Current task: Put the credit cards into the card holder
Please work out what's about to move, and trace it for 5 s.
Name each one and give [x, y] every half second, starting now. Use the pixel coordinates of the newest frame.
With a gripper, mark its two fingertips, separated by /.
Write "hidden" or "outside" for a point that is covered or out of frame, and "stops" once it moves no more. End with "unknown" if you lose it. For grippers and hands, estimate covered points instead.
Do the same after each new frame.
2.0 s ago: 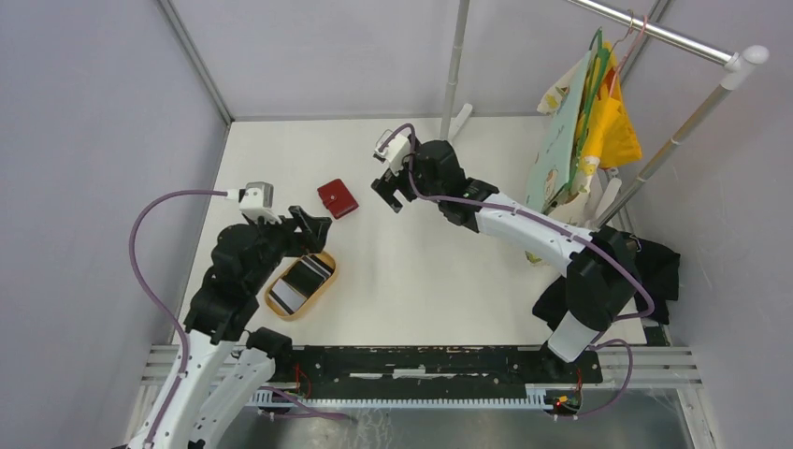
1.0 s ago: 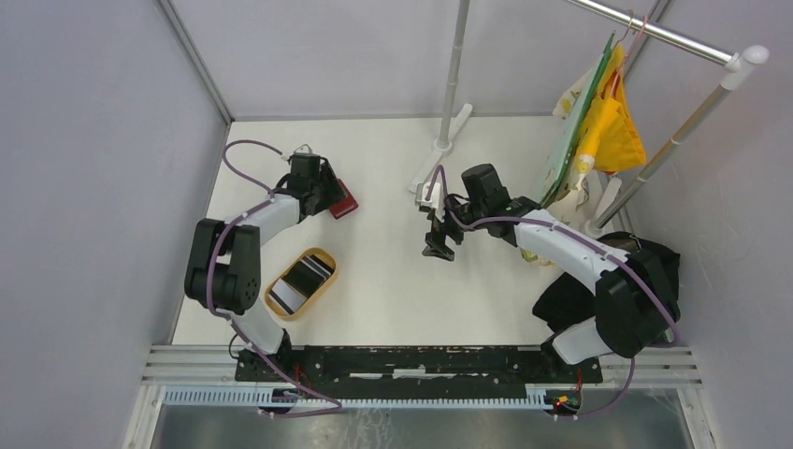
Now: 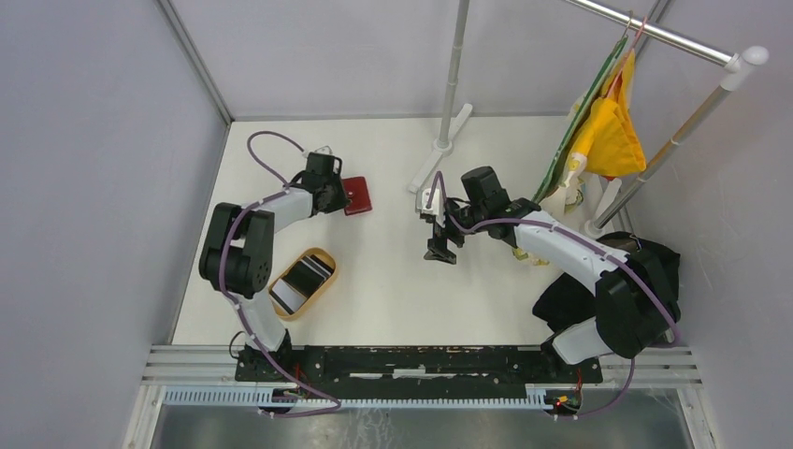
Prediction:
red card holder: [354, 196] [424, 251] [441, 270] stops
robot's left gripper: [348, 204]/[348, 204] [409, 252]/[409, 252] [423, 261]/[429, 268] [389, 241]/[412, 251] [401, 271]/[413, 269] [415, 275]/[424, 271] [428, 270]/[428, 270] stops
robot's right gripper: [425, 256]/[426, 222] [449, 278]/[434, 244] [453, 285]/[446, 276] [446, 274]/[442, 268] [442, 273]/[438, 267] [441, 272]/[437, 265] [442, 271]/[438, 264] [444, 269]/[439, 263] [444, 266]/[444, 266] [446, 257]/[446, 257] [450, 263]/[447, 257]

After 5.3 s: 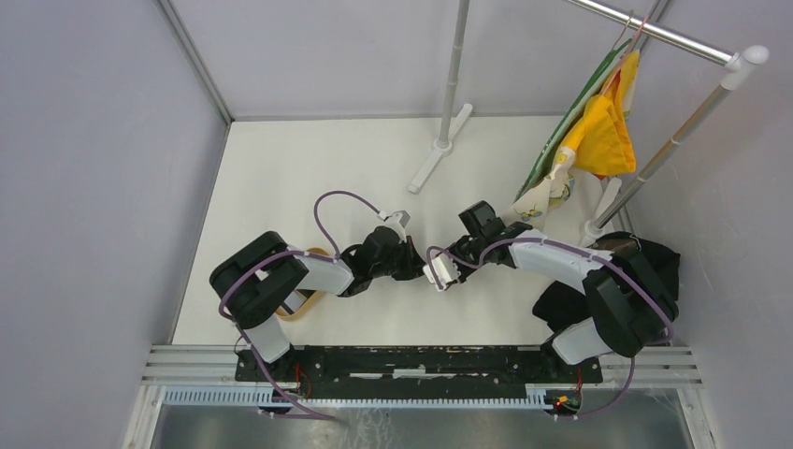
red card holder: [444, 270] [447, 265] [449, 257] [450, 259] [450, 253] [456, 258] [451, 258] [449, 258] [448, 258] [446, 268] [452, 264]
robot's left gripper: [430, 270]/[430, 270] [431, 271]/[431, 271] [436, 274]/[436, 274] [436, 275]/[436, 275] [403, 257]/[414, 260] [400, 262]/[412, 264] [407, 267]/[423, 270] [413, 261]/[433, 267] [427, 253]/[427, 253] [431, 263]/[431, 263] [434, 254]/[434, 254]
robot's right gripper: [449, 266]/[444, 258] [445, 258]/[445, 258] [444, 251]/[444, 251] [441, 239]/[441, 239] [447, 228]/[447, 228] [450, 235]/[450, 235] [453, 237]/[453, 237] [452, 234]/[452, 234] [455, 242]/[458, 226] [466, 282]/[457, 255] [460, 298]/[452, 283]

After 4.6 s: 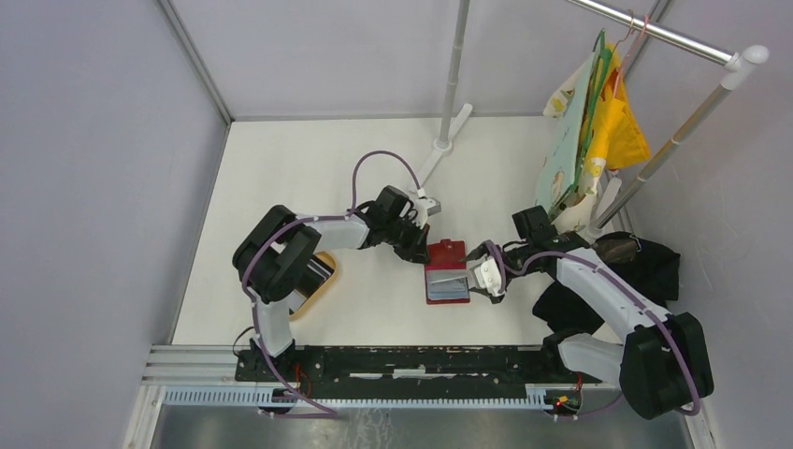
red card holder: [446, 272] [455, 261] [455, 260] [456, 260] [456, 261] [457, 262] [458, 262] [458, 263] [461, 264] stops
robot's right gripper: [468, 288]/[458, 262] [456, 299]/[448, 287] [456, 285]/[450, 270] [459, 283]/[452, 267] [460, 283]/[453, 265] [460, 286]/[452, 266] [462, 285]/[454, 265] [460, 274]/[456, 259] [456, 259]/[454, 246] stops

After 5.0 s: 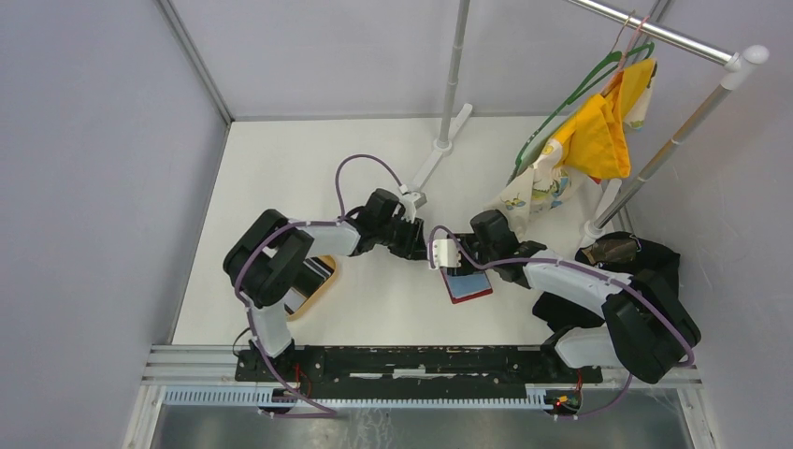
red card holder: [463, 269] [463, 270] [462, 270] [459, 270] [445, 269] stops
oval wooden card tray: [301, 284] [301, 284] [301, 284] [301, 284] [301, 284] [301, 284] [311, 280] [339, 269] [353, 263] stops
silver credit card: [318, 265] [318, 265] hidden hidden hidden hidden hidden hidden [372, 252] stops
robot's left gripper: [421, 253]/[428, 256] [403, 250]/[409, 253] [386, 231]/[405, 238] [364, 235]/[390, 240] [330, 251]/[352, 248] [312, 267]/[339, 259] [335, 261]/[356, 257] [377, 256]/[387, 256] [379, 222]/[397, 225] [321, 232]/[353, 229] [305, 253]/[326, 246]
robot's right gripper: [459, 260]/[459, 243] [461, 258]/[461, 239] [480, 272]/[480, 272] [489, 274]/[489, 274] [454, 291]/[453, 290] [452, 289]/[450, 286] [452, 290]/[450, 286] [451, 285]/[450, 281] [455, 265]/[452, 243] [390, 241]/[390, 206] [357, 248]/[372, 229]

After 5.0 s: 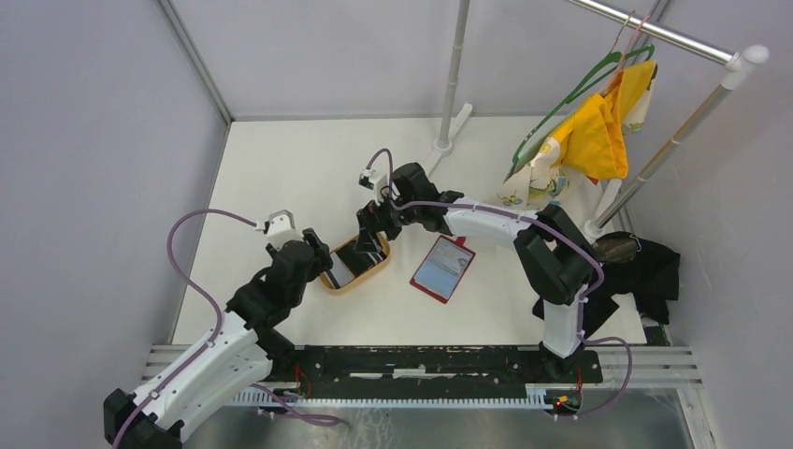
robot's left gripper: [305, 254]/[325, 246] [307, 266]/[325, 259] [315, 270]/[325, 266] [320, 272]/[329, 269] stops
robot's right gripper: [356, 249]/[371, 230] [352, 251]/[373, 236] [350, 252]/[375, 240] [345, 257]/[371, 247] [343, 257]/[363, 253] [344, 262]/[359, 261] [343, 268]/[360, 265] [350, 258]/[366, 257] [360, 252]/[371, 251] [370, 245]/[373, 245] [381, 237]/[381, 237]

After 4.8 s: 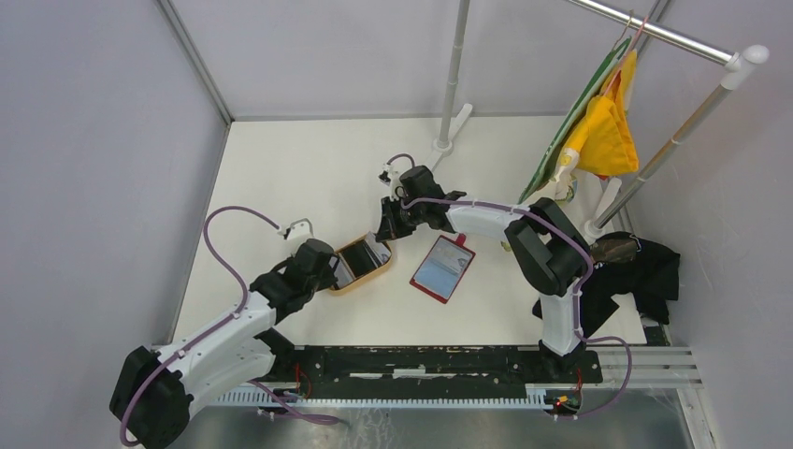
silver credit card: [378, 248] [380, 246] [383, 231] [385, 217] [383, 216] [384, 222] [392, 240] [407, 251] [413, 250] [420, 240] [446, 218]
robot's left gripper: [324, 272]/[330, 270] [323, 264]/[336, 260] [345, 252]/[368, 245] [355, 232]/[376, 227] [375, 218]/[381, 217] [379, 219]/[379, 219] [386, 241]/[386, 241] [409, 258]/[409, 258] [411, 249]/[411, 249] [390, 239]/[407, 248] [411, 270]/[431, 278]
robot's right gripper: [378, 238]/[378, 238] [381, 233]/[381, 233] [384, 217]/[384, 217] [389, 204]/[389, 204] [387, 203]/[387, 203] [387, 211]/[387, 206] [410, 214]/[410, 172] [417, 254]/[416, 226] [413, 245]/[412, 235] [416, 228]/[416, 228] [446, 209]/[446, 209]

